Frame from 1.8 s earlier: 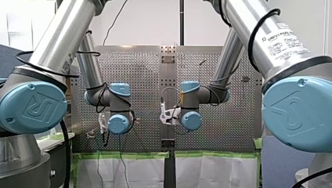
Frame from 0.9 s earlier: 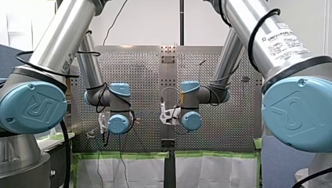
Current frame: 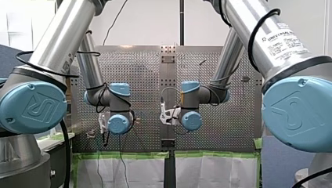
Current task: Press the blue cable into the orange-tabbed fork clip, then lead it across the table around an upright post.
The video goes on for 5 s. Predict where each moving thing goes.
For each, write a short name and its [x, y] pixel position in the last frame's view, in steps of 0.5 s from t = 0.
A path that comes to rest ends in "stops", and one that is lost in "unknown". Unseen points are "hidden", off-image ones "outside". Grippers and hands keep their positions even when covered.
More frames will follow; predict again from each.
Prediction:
blue cable: [123, 144] [123, 144] [123, 144] [123, 144] [123, 144] [123, 144] [123, 146] [122, 148] [119, 150] [118, 148] [118, 143]
robot's left gripper: [130, 115] [130, 115] [130, 115] [130, 115] [130, 115] [130, 115] [130, 114] [129, 117] [118, 131] [117, 130] [115, 129]
robot's right gripper: [178, 111] [178, 111] [178, 111] [178, 111] [178, 111] [178, 111] [179, 121] [180, 131] [180, 132] [182, 127] [182, 115]

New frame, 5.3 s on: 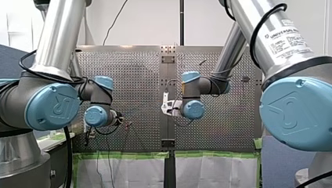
blue cable: [118, 140] [120, 140] [120, 143] [120, 145] [120, 146] stops
robot's left gripper: [119, 118] [122, 115] [123, 122] [122, 122] [120, 129] [122, 131] [121, 131] [119, 130] [119, 128] [119, 127] [119, 126]
robot's right gripper: [178, 107] [178, 114] [177, 122] [175, 121] [173, 128] [175, 135] [176, 135] [178, 138] [180, 139] [181, 139] [182, 141]

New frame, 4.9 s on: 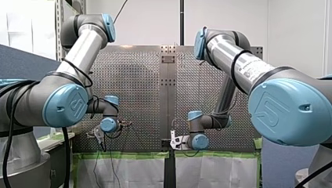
robot's left gripper: [119, 125] [118, 127] [118, 128] [117, 128] [119, 125] [118, 125] [115, 132] [118, 139] [118, 134] [120, 132] [123, 124]
robot's right gripper: [182, 142] [182, 139] [183, 139] [185, 139] [188, 134] stops

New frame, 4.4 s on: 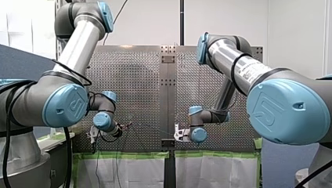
robot's left gripper: [119, 133] [123, 126] [124, 124] [124, 127] [124, 126] [124, 126] [129, 127] [133, 123] [136, 122] [138, 123] [138, 126]

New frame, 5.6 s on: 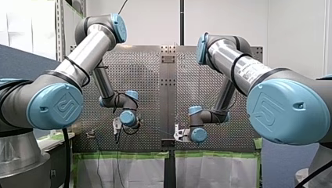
blue cable: [122, 148] [122, 148] [122, 148] [123, 145] [125, 140] [126, 136] [127, 132] [128, 129] [129, 127] [130, 126] [131, 124]
robot's left gripper: [137, 124] [136, 124] [136, 125] [139, 122] [146, 107] [147, 96] [148, 84] [148, 76] [148, 72] [150, 66] [152, 60]
robot's right gripper: [187, 135] [187, 135] [188, 135] [189, 132] [189, 119] [189, 102] [188, 84] [187, 74] [186, 64] [188, 54] [192, 49]

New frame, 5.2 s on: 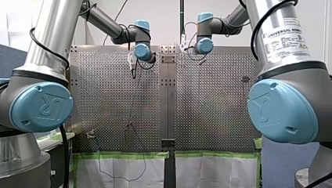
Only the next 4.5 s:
blue cable: [131, 123] [132, 122] [134, 120] [135, 118] [137, 119] [139, 120] [140, 121] [141, 122] stops
robot's left gripper: [153, 59] [155, 55] [162, 53] [166, 52] [175, 52] [182, 58] [183, 64] [182, 72] [182, 74] [180, 76]
robot's right gripper: [195, 49] [202, 48] [208, 49] [215, 48] [221, 49] [227, 52] [227, 59] [224, 71] [222, 77] [222, 86]

